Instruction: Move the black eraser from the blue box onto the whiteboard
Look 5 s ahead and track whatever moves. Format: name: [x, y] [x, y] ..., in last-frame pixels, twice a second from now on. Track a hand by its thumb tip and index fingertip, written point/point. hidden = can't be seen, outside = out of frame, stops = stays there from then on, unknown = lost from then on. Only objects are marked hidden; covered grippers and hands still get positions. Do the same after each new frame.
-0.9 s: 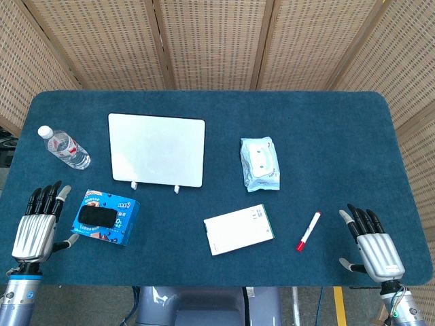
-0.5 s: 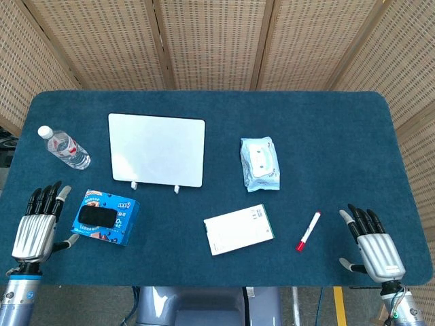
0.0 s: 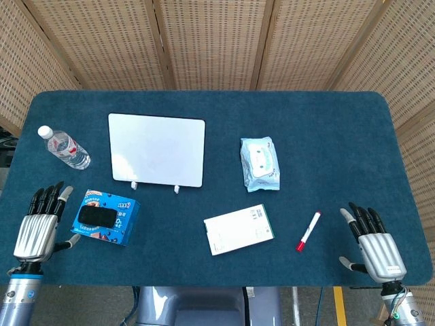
black eraser: [97, 216] [97, 216] [97, 216] [97, 216] [97, 216] [97, 216] [97, 215] [100, 203] [107, 174] [123, 153] [136, 147]
left robot hand: [79, 235]/[71, 188] [88, 233]/[84, 185] [91, 231]/[94, 190] [96, 230]/[100, 195] [97, 229]/[99, 196] [101, 229]/[107, 202] [100, 226]/[103, 201] [103, 215]/[107, 190] [111, 185]/[112, 161] [126, 165]/[128, 141] [138, 158]/[140, 135]
right robot hand: [341, 258]/[341, 209] [342, 257]/[343, 209] [341, 256]/[342, 208] [341, 255]/[343, 207] [341, 255]/[344, 206] [342, 255]/[345, 206] [342, 255]/[345, 206] [342, 255]/[345, 206] [342, 254]/[345, 206] [342, 253]/[346, 205] [343, 252]/[348, 203]

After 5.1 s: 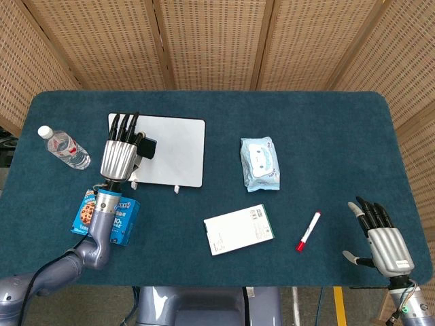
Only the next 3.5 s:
left robot hand: [140, 158]/[143, 134] [144, 160]/[148, 137] [145, 162]/[149, 139] [144, 162]/[148, 139] [144, 162]/[148, 139] [143, 164]/[148, 134] [137, 174]/[139, 135] [90, 228]/[84, 180]

